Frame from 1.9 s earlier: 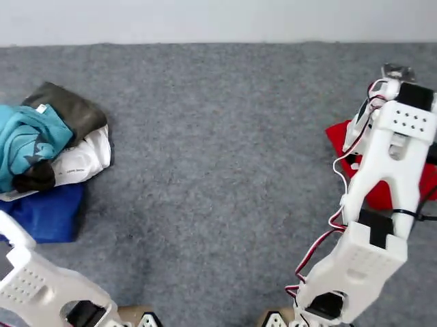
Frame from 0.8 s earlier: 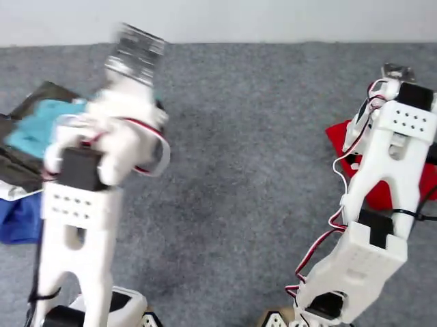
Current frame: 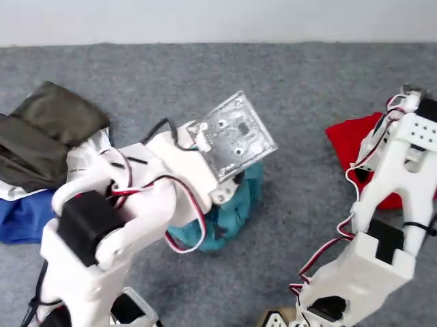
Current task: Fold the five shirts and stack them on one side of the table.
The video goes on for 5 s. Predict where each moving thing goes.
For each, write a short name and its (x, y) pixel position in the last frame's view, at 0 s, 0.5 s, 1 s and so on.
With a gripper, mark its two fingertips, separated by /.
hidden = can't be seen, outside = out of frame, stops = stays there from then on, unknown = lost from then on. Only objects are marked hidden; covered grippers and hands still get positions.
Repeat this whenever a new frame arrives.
teal printed shirt: (214, 203) (216, 178) (295, 183) (265, 201) (235, 219) (217, 228) (213, 228) (213, 228) (211, 228) (209, 228) (202, 222)
left gripper: (232, 167)/(237, 172) (211, 87)/(217, 92) (300, 134)/(302, 144) (234, 179)/(237, 187) (168, 225)/(172, 230) (139, 226)/(158, 235) (130, 215)/(151, 224) (125, 212)/(145, 219) (127, 211)/(141, 216) (130, 210)/(138, 213) (121, 193)/(127, 195)
right gripper: (362, 182)/(369, 180) (362, 182)/(369, 180) (362, 182)/(369, 180) (341, 185)/(349, 184) (321, 189)/(328, 188) (313, 190)/(320, 189) (311, 199)/(319, 198) (310, 201)/(318, 200) (310, 201)/(318, 199) (309, 200)/(317, 199) (300, 198)/(309, 196)

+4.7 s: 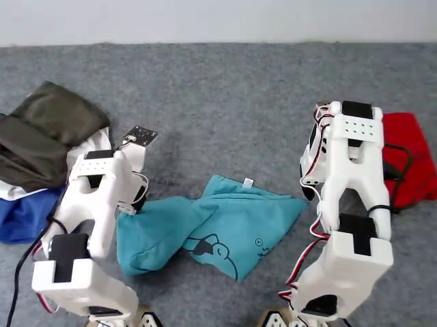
teal printed shirt: (208, 228) (198, 219) (188, 210) (187, 209) (189, 211) (190, 211) (191, 213) (192, 214) (193, 215) (194, 216) (196, 215)
left gripper: (131, 209)/(137, 211) (115, 183)/(120, 185) (99, 157)/(104, 159) (97, 157)/(103, 159) (99, 163)/(104, 166) (100, 166)/(105, 168) (103, 176)/(109, 178) (103, 177)/(109, 180) (105, 183)/(110, 185) (107, 187)/(112, 189) (113, 186)/(118, 188)
right gripper: (309, 200)/(317, 199) (294, 196)/(303, 194) (279, 192)/(289, 190) (269, 190)/(285, 186) (262, 189)/(283, 183) (253, 207)/(285, 195) (254, 209)/(296, 193) (253, 210)/(293, 195) (257, 209)/(287, 198) (261, 208)/(282, 200) (264, 206)/(278, 201)

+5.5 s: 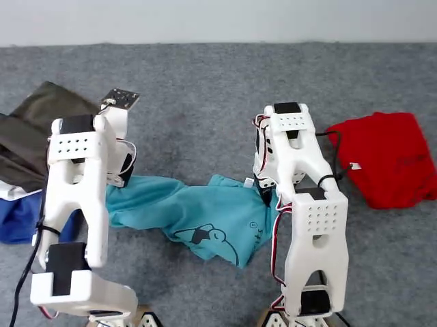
teal printed shirt: (199, 214) (200, 200) (202, 169) (201, 158) (194, 176) (190, 193) (197, 203) (201, 211) (201, 211) (201, 211) (204, 205)
left gripper: (118, 185)/(124, 187) (114, 174)/(120, 176) (106, 138)/(113, 140) (99, 113)/(108, 116) (92, 118)/(101, 122) (89, 130)/(98, 135) (104, 171)/(112, 175) (116, 204)/(123, 207) stops
right gripper: (267, 205)/(273, 202) (272, 180)/(278, 177) (284, 140)/(291, 138) (289, 139)/(298, 137) (280, 165)/(292, 161) (265, 184)/(280, 179) (223, 183)/(242, 174) (188, 182)/(209, 170) (185, 179)/(200, 171) (184, 177)/(193, 172) (206, 162)/(213, 158)

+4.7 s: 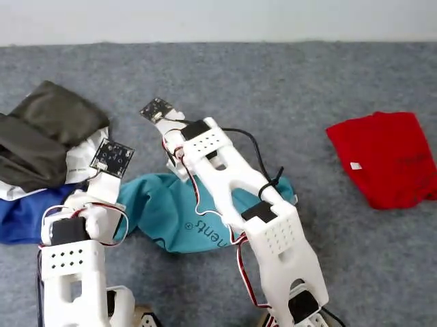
teal printed shirt: (201, 211) (206, 202) (208, 174) (219, 201) (250, 222) (274, 227) (234, 211) (212, 194) (223, 202) stops
left gripper: (116, 204)/(123, 207) (116, 202)/(123, 205) (99, 166)/(106, 168) outside outside (66, 110)/(78, 112) (118, 124)/(126, 126) (116, 152)/(125, 155) (136, 175)/(145, 180) (142, 172)/(155, 178) (144, 175)/(161, 182)
right gripper: (185, 177)/(191, 173) (221, 151)/(227, 148) (298, 109)/(305, 107) (332, 107)/(341, 105) (359, 115)/(368, 114) (321, 116)/(331, 114) (243, 75)/(253, 71) (246, 65)/(255, 62) (259, 98)/(267, 95) (260, 102)/(268, 99) (261, 104)/(268, 102)

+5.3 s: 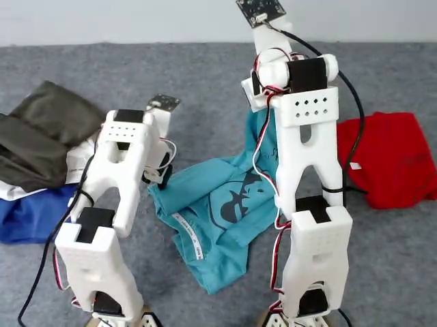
teal printed shirt: (223, 202) (223, 202) (223, 202) (224, 203) (224, 203) (225, 205) (225, 206) (225, 206) (217, 188) (215, 169) (225, 183)
left gripper: (143, 180)/(163, 189) (154, 191)/(172, 202) (163, 197)/(180, 208) (178, 205)/(193, 217) (185, 212)/(198, 226) (196, 227)/(207, 240) (199, 232)/(209, 243) (204, 230)/(209, 234) (176, 185)/(182, 188) (151, 186)/(157, 189) (186, 262)/(191, 266)
right gripper: (261, 104)/(268, 102) (261, 104)/(268, 102) (261, 104)/(268, 102) (261, 104)/(268, 102) (261, 104)/(268, 102) (261, 104)/(268, 102) (261, 104)/(268, 102) (261, 106)/(269, 103) (268, 106)/(276, 103) (277, 98)/(284, 96) (277, 102)/(284, 99)

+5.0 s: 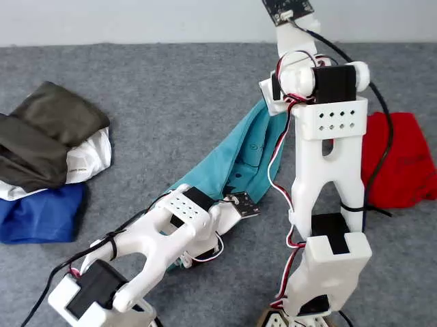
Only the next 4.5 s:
teal printed shirt: (225, 183) (225, 183) (225, 183) (223, 182) (215, 177) (174, 178) (132, 180) (130, 167) (225, 142) (227, 165)
left gripper: (186, 262)/(191, 266) (179, 244)/(196, 259) (188, 252)/(195, 258) (196, 243)/(201, 248) (156, 149)/(163, 153) (129, 111)/(140, 124) (103, 74)/(117, 96) (113, 34)/(129, 62) (197, 45)/(206, 60) (182, 106)/(188, 110)
right gripper: (277, 102)/(284, 99) (275, 108)/(283, 106) (275, 108)/(283, 106) (275, 108)/(283, 106) (297, 92)/(305, 89) (326, 106)/(335, 103) (355, 119)/(364, 117) (371, 131)/(381, 130) (338, 154)/(348, 151) (320, 181)/(329, 177)

